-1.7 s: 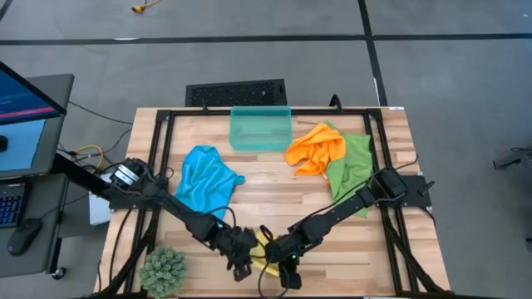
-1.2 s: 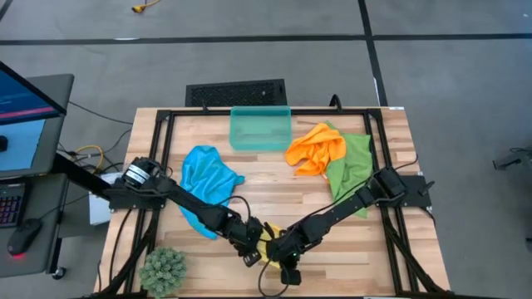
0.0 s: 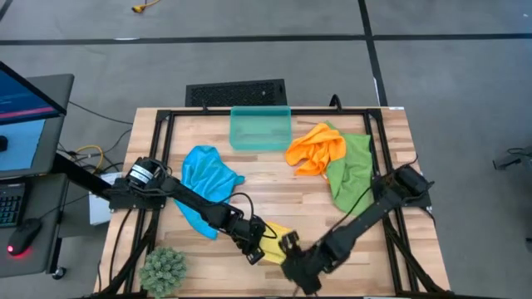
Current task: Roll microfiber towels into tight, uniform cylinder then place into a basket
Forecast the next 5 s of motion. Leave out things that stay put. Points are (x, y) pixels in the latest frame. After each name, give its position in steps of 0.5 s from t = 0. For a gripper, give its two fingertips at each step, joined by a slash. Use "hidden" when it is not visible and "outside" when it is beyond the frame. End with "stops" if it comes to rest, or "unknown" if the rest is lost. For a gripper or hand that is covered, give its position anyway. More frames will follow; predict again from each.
robot's left gripper: (254, 251)/(255, 252) (254, 252)/(254, 253) (253, 253)/(254, 253) (253, 253)/(254, 254) (253, 252)/(255, 255) (252, 253)/(253, 260) (248, 241)/(247, 248) (256, 253)/(253, 260) (258, 246)/(256, 253) (258, 248)/(255, 254) (257, 234)/(256, 240)
robot's right gripper: (287, 271)/(283, 262) (283, 271)/(279, 264) (284, 268)/(281, 261) (287, 257)/(285, 250) (286, 252)/(285, 246) (285, 249)/(284, 248) stops

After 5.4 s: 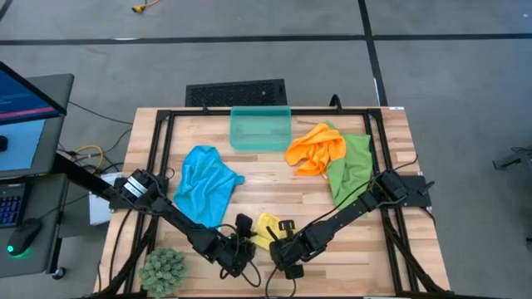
yellow microfiber towel: (269, 235) (269, 235) (269, 235) (269, 235) (269, 235) (270, 238) (270, 248) stops
robot's left gripper: (257, 233)/(256, 239) (255, 236)/(254, 243) (254, 245)/(252, 251) (258, 242)/(256, 248) (256, 242)/(254, 248) (256, 239)/(254, 244) (249, 259)/(249, 259) (250, 250)/(250, 250) stops
robot's right gripper: (283, 251)/(283, 251) (283, 252)/(283, 251) (283, 252)/(283, 252) (283, 253)/(283, 252) (283, 253)/(283, 252) (283, 253)/(283, 253) (283, 274)/(283, 273) (281, 284)/(281, 283) (279, 280)/(279, 279) (287, 283)/(284, 275) (293, 282)/(288, 272)

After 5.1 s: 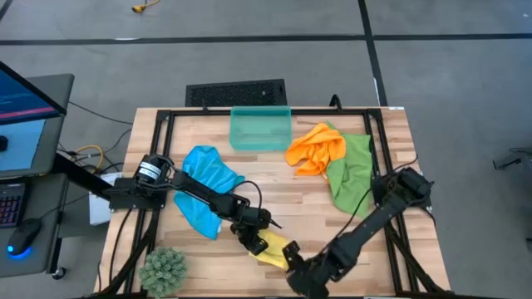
robot's right gripper: (291, 282)/(286, 274) (281, 270)/(276, 264) (281, 270)/(277, 263) (282, 265)/(279, 258) (283, 251)/(281, 244) (284, 255)/(281, 247) (287, 256)/(283, 245) (285, 259)/(280, 250) (284, 252)/(280, 243) (282, 248)/(280, 240) (281, 246)/(281, 244)

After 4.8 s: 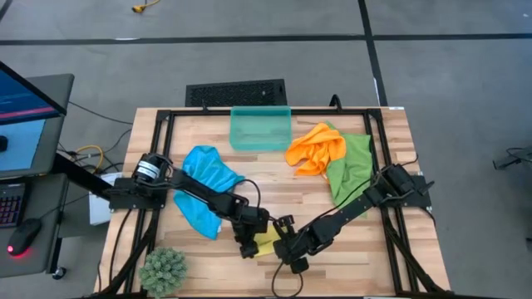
yellow microfiber towel: (267, 241) (266, 240) (265, 239) (265, 238) (265, 238) (265, 238) (266, 247) (266, 254) (265, 251) (264, 247) (264, 245)
robot's left gripper: (251, 250)/(252, 255) (248, 242)/(247, 248) (250, 247)/(248, 254) (254, 249)/(252, 256) (252, 245)/(250, 251) (251, 237)/(250, 241) (245, 255)/(245, 255) (246, 250)/(246, 251) (248, 241)/(248, 241) stops
robot's right gripper: (281, 246)/(281, 244) (281, 245)/(281, 245) (281, 245)/(281, 244) (281, 245)/(281, 244) (282, 246)/(281, 244) (282, 249)/(281, 248) (281, 262)/(281, 261) (280, 275)/(280, 273) (280, 268)/(279, 266) (284, 263)/(283, 261) (289, 260)/(288, 256)

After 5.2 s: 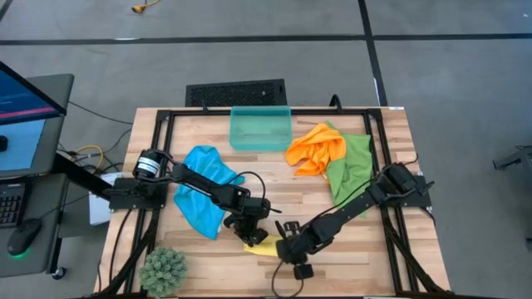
robot's right gripper: (290, 261)/(288, 254) (288, 276)/(284, 267) (278, 260)/(272, 252) (282, 256)/(277, 244) (280, 256)/(278, 247) (280, 249)/(279, 248) stops

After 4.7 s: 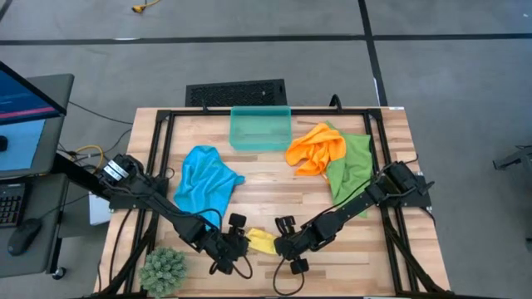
yellow microfiber towel: (263, 242) (263, 242) (265, 242) (264, 243) (263, 244) (261, 246) (258, 244) (257, 244) stops
robot's left gripper: (251, 242)/(248, 250) (251, 237)/(249, 245) (253, 236)/(252, 244) (251, 240)/(251, 241) (248, 251)/(248, 252) (244, 253)/(244, 253) stops
robot's right gripper: (282, 249)/(281, 247) (282, 248)/(281, 246) (282, 247)/(282, 246) (284, 248)/(283, 246) (288, 255)/(284, 245) (293, 252)/(289, 242) (274, 255)/(271, 248) (272, 253)/(267, 239) (272, 252)/(268, 240) (271, 249)/(270, 247) (271, 249)/(270, 247)

